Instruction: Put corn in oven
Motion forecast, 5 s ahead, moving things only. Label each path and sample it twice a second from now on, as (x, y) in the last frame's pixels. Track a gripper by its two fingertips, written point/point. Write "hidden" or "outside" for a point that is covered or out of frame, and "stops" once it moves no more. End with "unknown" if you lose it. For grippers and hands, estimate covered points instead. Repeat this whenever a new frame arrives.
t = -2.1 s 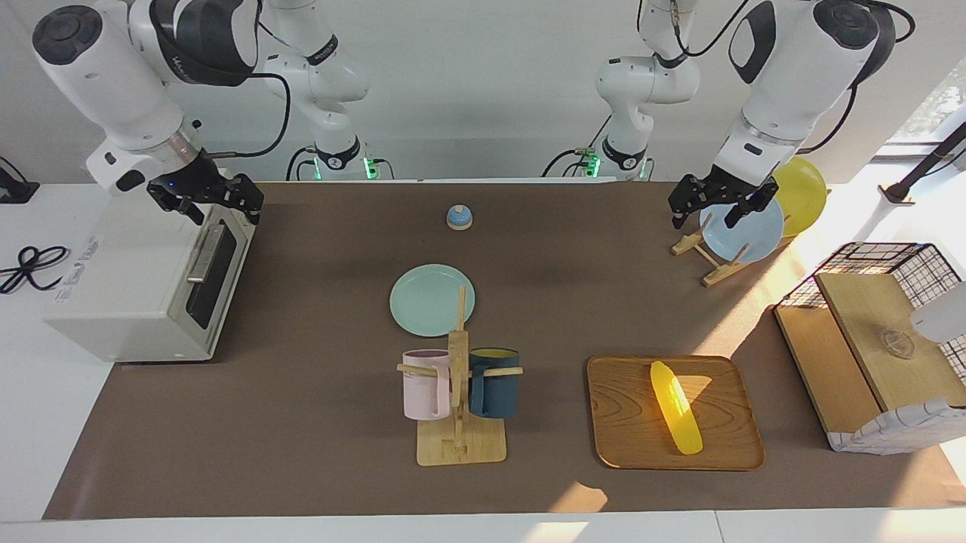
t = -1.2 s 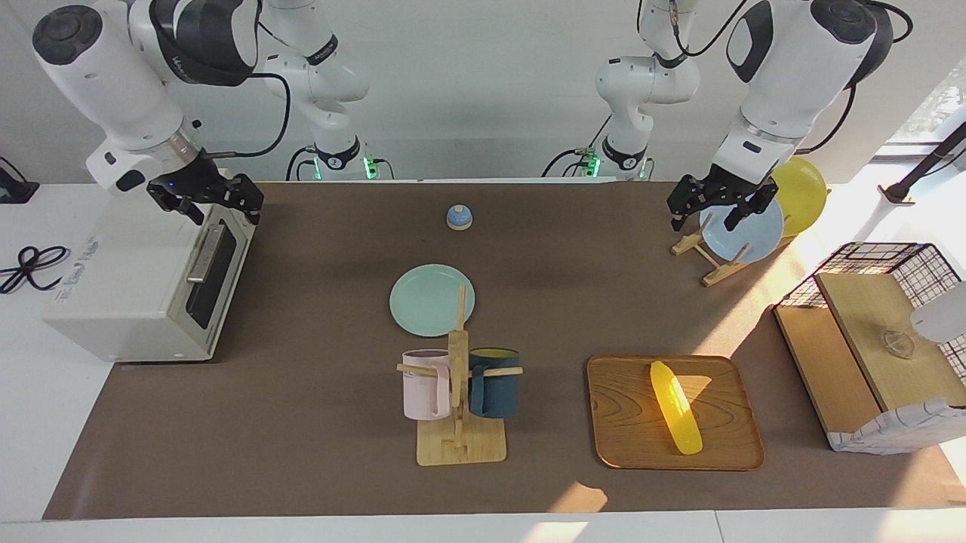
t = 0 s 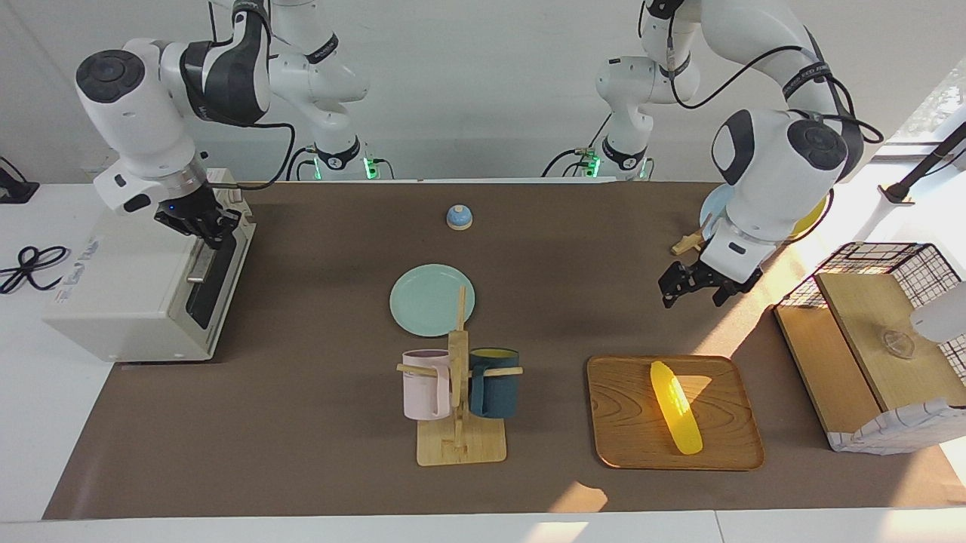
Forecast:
yellow corn cob: (676, 407) (676, 407) (676, 407) (676, 407) (677, 400) (669, 362) (611, 309) (505, 263) (472, 265) (439, 288) (439, 295)
oven door with glass window: (219, 278) (219, 278) (219, 278) (224, 279) (249, 286) (263, 294) stops
robot's left gripper: (671, 318)/(717, 316) (671, 380)/(716, 378) (660, 417)/(705, 417) (654, 413)/(697, 413) (664, 408)/(689, 409) (659, 359)/(685, 360) (580, 283)/(605, 283) (495, 267)/(518, 267) (434, 279)/(457, 279) (423, 295)/(445, 296) (424, 302)/(446, 302)
robot's right gripper: (208, 247)/(208, 247) (204, 249)/(204, 249) (203, 247)/(204, 247) (234, 253)/(235, 253) (291, 284)/(291, 284) (307, 301)/(308, 301) (323, 301)/(323, 301) (306, 291)/(314, 292) (293, 289)/(324, 294) stops

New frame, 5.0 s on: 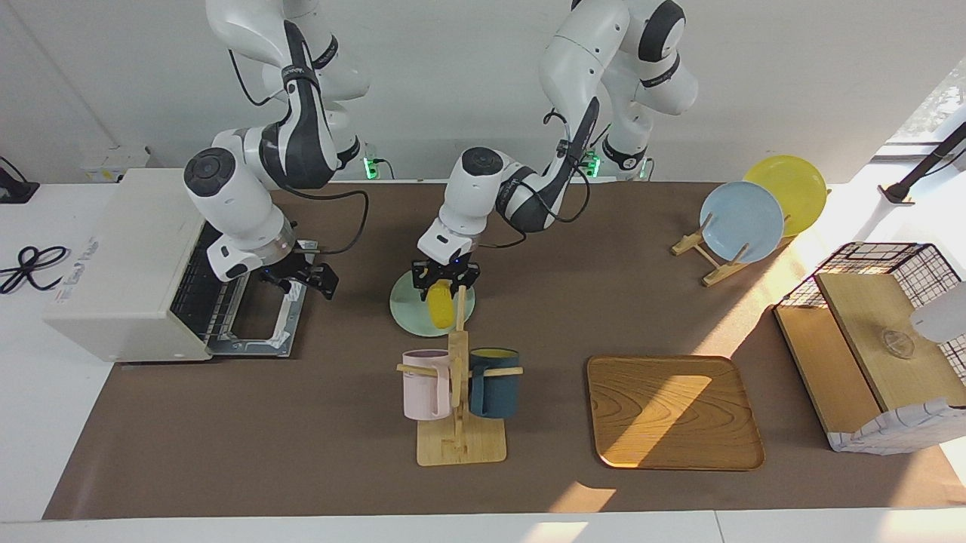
yellow corn cob: (439, 296) (438, 299) (438, 299) (438, 299) (438, 299) (421, 299) (361, 293) (280, 280) (230, 279) (220, 284) (210, 282)
light green plate: (432, 300) (432, 300) (432, 300) (432, 300) (432, 300) (420, 300) (363, 295) (279, 286) (233, 283) (226, 287) (215, 284)
robot's left gripper: (424, 302)/(447, 302) (442, 305)/(482, 303) (586, 305)/(629, 302) (677, 262)/(724, 263) (682, 233)/(729, 234) (681, 229)/(730, 232) (681, 226)/(730, 229) (682, 226)/(732, 228) stops
robot's right gripper: (289, 290)/(328, 296) (289, 290)/(330, 296) (364, 285)/(407, 285) (459, 291)/(498, 293) (461, 304)/(481, 305) (463, 302)/(465, 302) (410, 293)/(411, 293) (274, 272)/(276, 273) (281, 283)/(282, 283) (269, 280)/(270, 280) (250, 279)/(251, 279)

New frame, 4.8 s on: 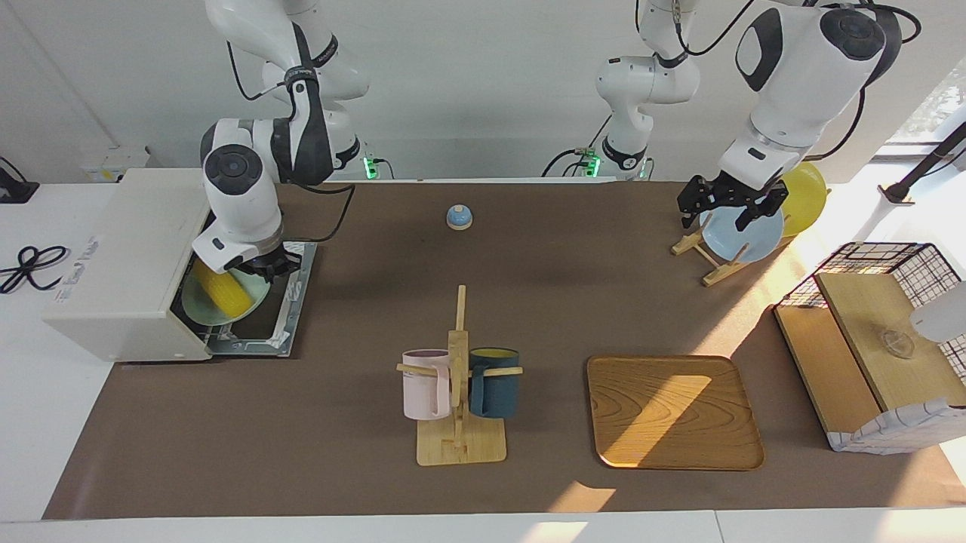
light green plate: (225, 287) (204, 282) (212, 279) (214, 278) (214, 278) (214, 277) (213, 276) hidden hidden hidden hidden
oven door with glass window: (266, 297) (266, 297) (266, 297) (266, 297) (266, 297) (265, 297) (262, 294) (233, 283) (219, 278) stops
robot's right gripper: (259, 279)/(261, 279) (247, 276)/(251, 276) (259, 279)/(279, 279) (316, 300)/(316, 300) (311, 303)/(312, 303) (306, 302)/(306, 302) (282, 284)/(283, 284) (208, 257)/(209, 257) (205, 228)/(208, 228) (202, 225)/(245, 221) (193, 222)/(247, 220)

